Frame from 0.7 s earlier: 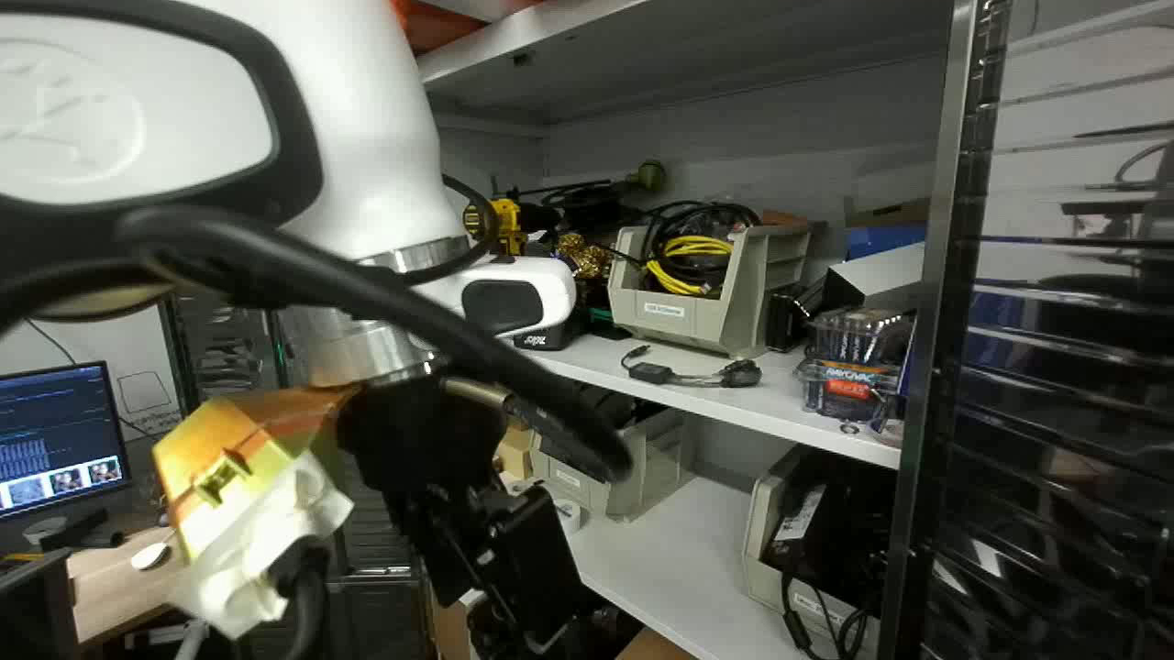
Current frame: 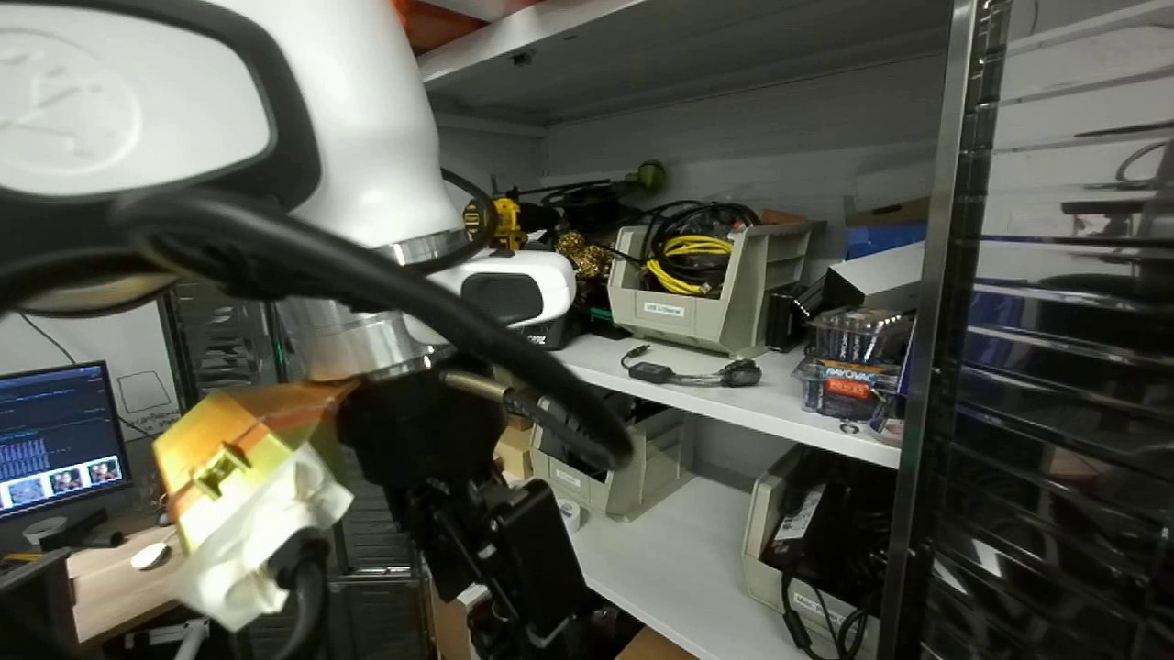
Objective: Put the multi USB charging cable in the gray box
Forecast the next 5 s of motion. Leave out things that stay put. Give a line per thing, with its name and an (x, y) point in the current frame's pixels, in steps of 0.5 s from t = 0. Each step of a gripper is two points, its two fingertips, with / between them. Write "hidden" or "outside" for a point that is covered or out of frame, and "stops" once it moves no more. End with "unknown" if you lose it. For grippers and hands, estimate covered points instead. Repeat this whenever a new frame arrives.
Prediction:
black multi USB charging cable: (692, 374) (692, 374) (692, 374) (692, 374) (692, 374) (693, 375) (693, 376) (676, 376) (668, 376) (663, 376) (665, 314)
gripper: outside/(463, 593) outside/(464, 591) (523, 544)/(486, 489) (620, 492)/(604, 439) (671, 429)/(664, 383) (680, 392)/(674, 353) (678, 391)/(673, 359) (681, 393)/(679, 383) (680, 389)/(679, 384) (666, 390)/(667, 382) (656, 344)/(657, 335)

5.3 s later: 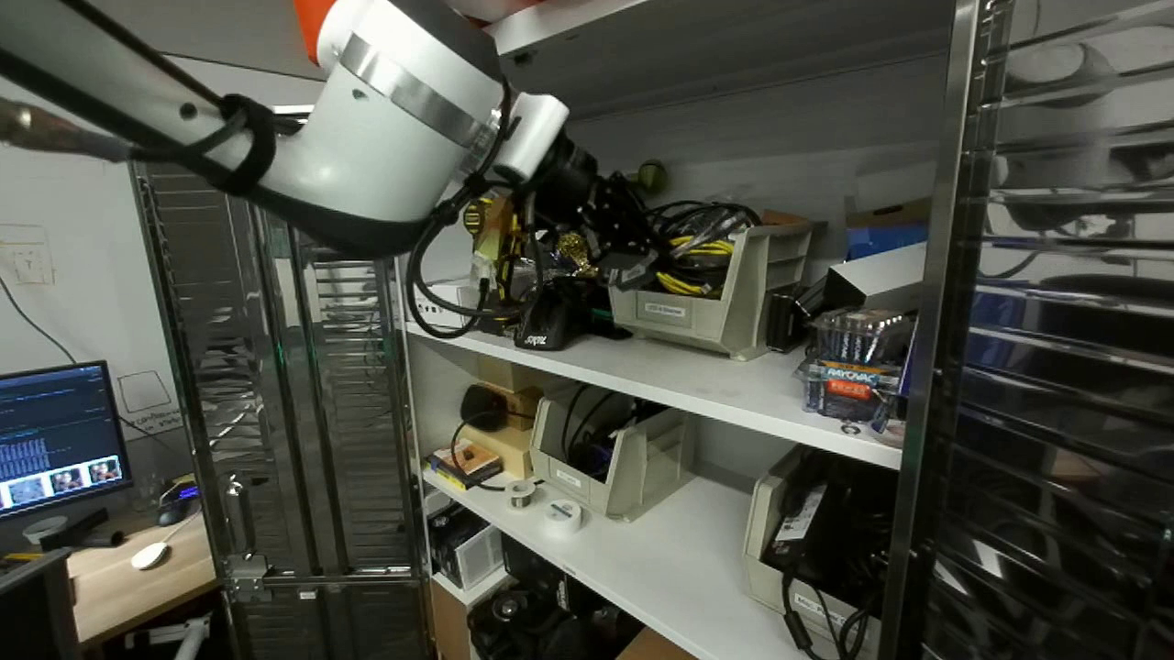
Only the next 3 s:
black multi USB charging cable: (673, 253) (685, 249) (697, 244) (708, 240) stops
gripper: (669, 269)/(669, 260) (697, 208)/(695, 200) (722, 194)/(717, 189) (737, 223)/(726, 214) (740, 176)/(707, 151) (637, 234)/(608, 200) (550, 296)/(533, 260)

